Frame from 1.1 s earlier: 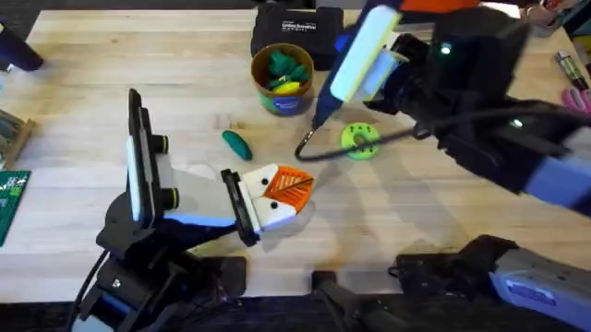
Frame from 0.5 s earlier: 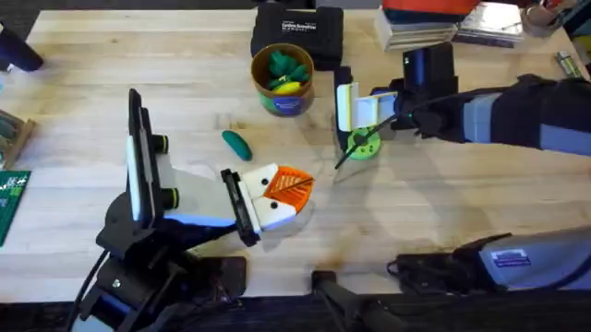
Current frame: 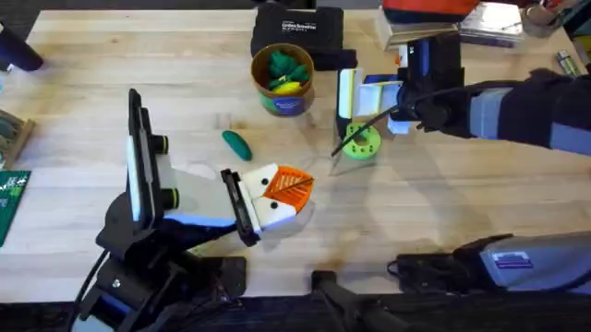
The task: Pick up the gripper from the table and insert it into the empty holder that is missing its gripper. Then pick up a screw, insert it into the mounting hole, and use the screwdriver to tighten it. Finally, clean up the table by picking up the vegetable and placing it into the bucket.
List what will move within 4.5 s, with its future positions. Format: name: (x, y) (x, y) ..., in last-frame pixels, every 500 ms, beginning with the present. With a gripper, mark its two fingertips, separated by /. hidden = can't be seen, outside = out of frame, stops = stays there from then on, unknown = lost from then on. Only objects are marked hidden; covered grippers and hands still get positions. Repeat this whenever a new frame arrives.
green toy cucumber: (237, 145) (237, 145) (237, 145) (237, 145) (237, 145) (237, 145) (236, 146) (234, 148) (239, 134) (266, 70)
robot's left gripper: (316, 182)/(316, 182) (312, 173)/(320, 191) (301, 149)/(328, 200) (238, 107)/(289, 136) (213, 116)/(264, 130) (215, 148)/(254, 122) (234, 144)/(252, 131) (233, 152)/(249, 141) (237, 138)/(237, 138) (277, 61)/(277, 61)
robot's right gripper: (395, 108)/(402, 68) (416, 117)/(447, 77) (404, 143)/(447, 108) (382, 156)/(418, 122) stops

